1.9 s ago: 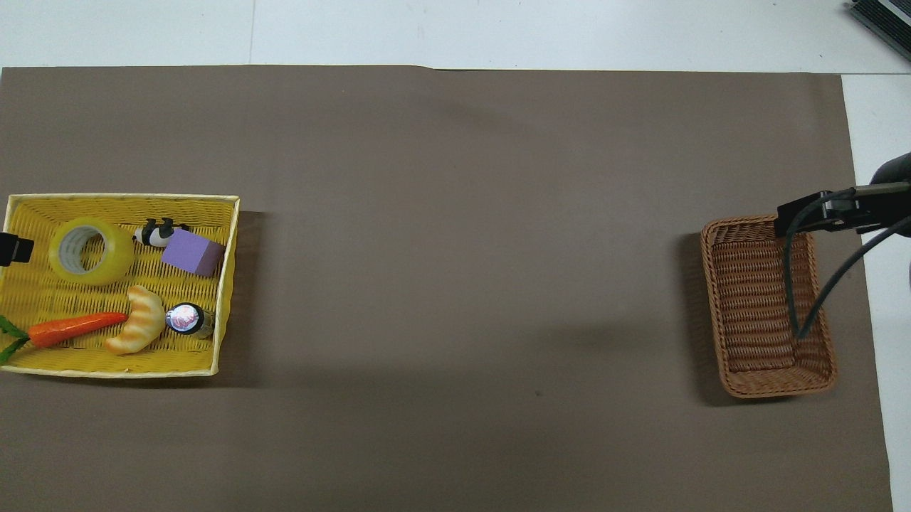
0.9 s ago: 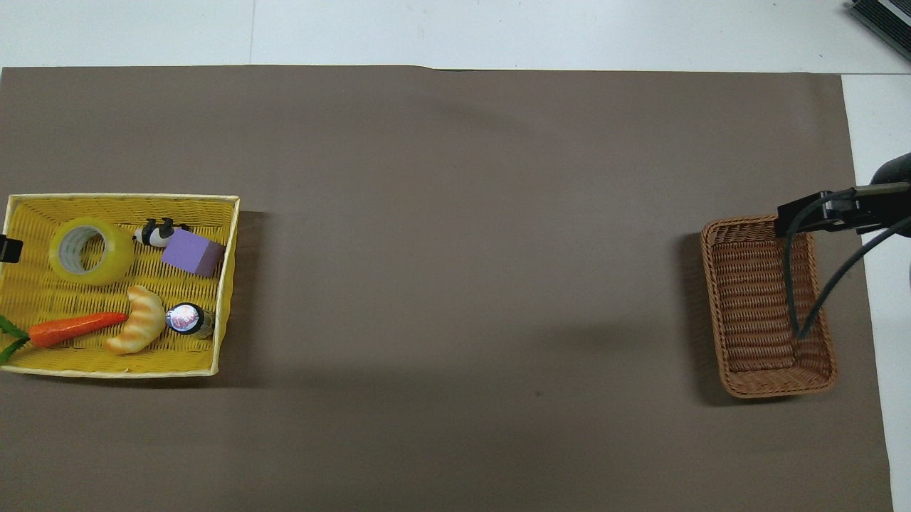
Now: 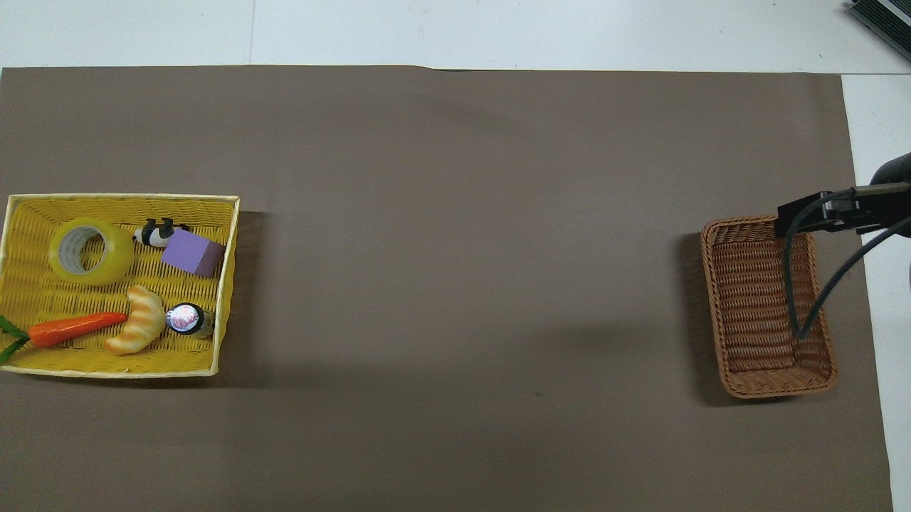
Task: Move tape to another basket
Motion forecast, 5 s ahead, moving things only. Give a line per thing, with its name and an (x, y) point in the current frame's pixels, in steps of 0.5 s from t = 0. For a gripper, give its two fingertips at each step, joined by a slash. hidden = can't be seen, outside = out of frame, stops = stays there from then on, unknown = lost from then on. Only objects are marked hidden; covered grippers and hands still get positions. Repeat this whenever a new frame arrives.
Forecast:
yellow tape roll: (91, 250) (91, 250) (91, 250) (91, 250) (91, 250) (91, 250) (84, 235) (138, 225) (278, 231) (373, 241) (407, 247)
robot's left gripper: outside outside (29, 268)/outside (82, 270)/(31, 259) (105, 249)/(59, 243) (112, 249)/(81, 246) (81, 232)/(70, 231) (132, 222)/(120, 221) (259, 225)/(247, 225) (366, 241)/(355, 243) (421, 253)/(409, 255)
robot's right gripper: (878, 222)/(795, 225) (878, 222)/(795, 225) (878, 222)/(795, 225) (878, 222)/(795, 225) (878, 222)/(795, 225) (878, 222)/(795, 225) (875, 222)/(792, 225) (867, 222)/(787, 224) (752, 218)/(695, 218) (643, 225)/(608, 224) (590, 250)/(560, 260)

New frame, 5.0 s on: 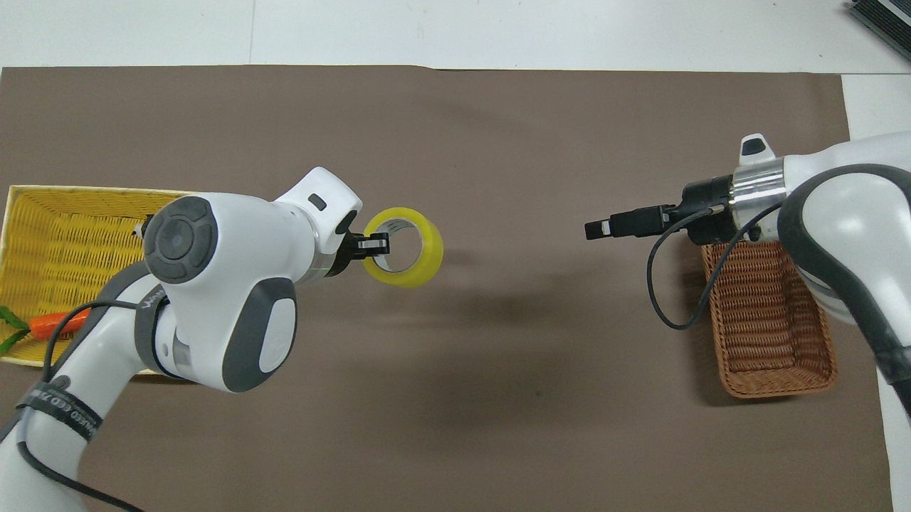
yellow tape roll: (403, 246) (468, 260) (482, 269) (493, 266) (500, 265) (509, 269) (542, 267) (610, 255) (709, 254) (778, 276) (779, 305)
robot's left gripper: (419, 253)/(407, 255) (451, 260)/(439, 263) (470, 267)/(458, 270) (478, 266)/(465, 269) (485, 264)/(472, 267) (478, 240)/(428, 254) (347, 226)/(290, 235) (212, 204)/(147, 204) (72, 217)/outside (48, 229)/outside (16, 235)/outside
robot's right gripper: (593, 248)/(563, 257) (553, 268)/(522, 278) (535, 262)/(503, 268) (521, 265)/(500, 269) (512, 266)/(504, 267) (511, 267)/(511, 267) (546, 272)/(546, 272) (613, 253)/(613, 253) (732, 255)/(732, 255) (828, 288)/(828, 288) (815, 318)/(803, 317)

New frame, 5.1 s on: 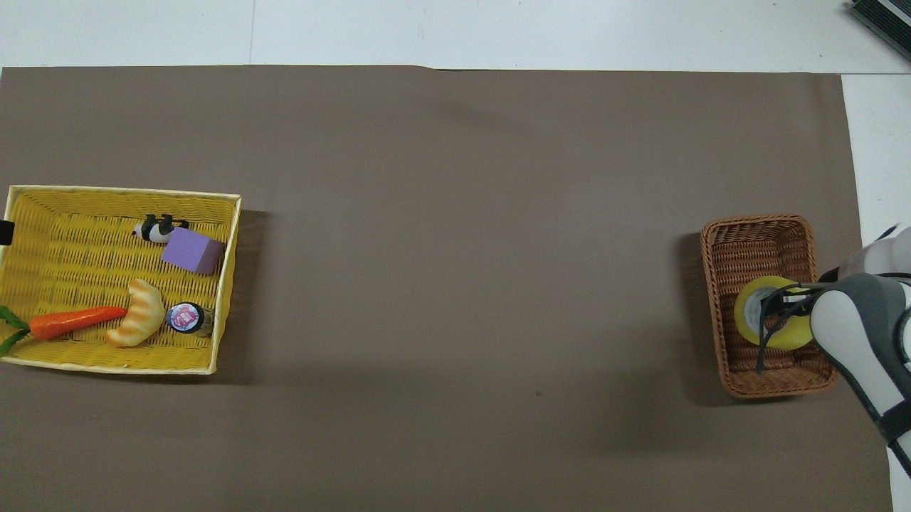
yellow tape roll: (776, 313) (765, 317) (759, 309) (759, 307) (785, 323) (791, 329) stops
robot's right gripper: (818, 319)/(795, 317) (838, 314)/(779, 312) (841, 309)/(781, 307) (836, 308)/(777, 306) (858, 311)/(807, 319) (839, 300)/(788, 312) (827, 237)/(765, 240) (850, 181)/(776, 181) (902, 214)/(817, 214) outside/(826, 235) (910, 242)/(823, 243)

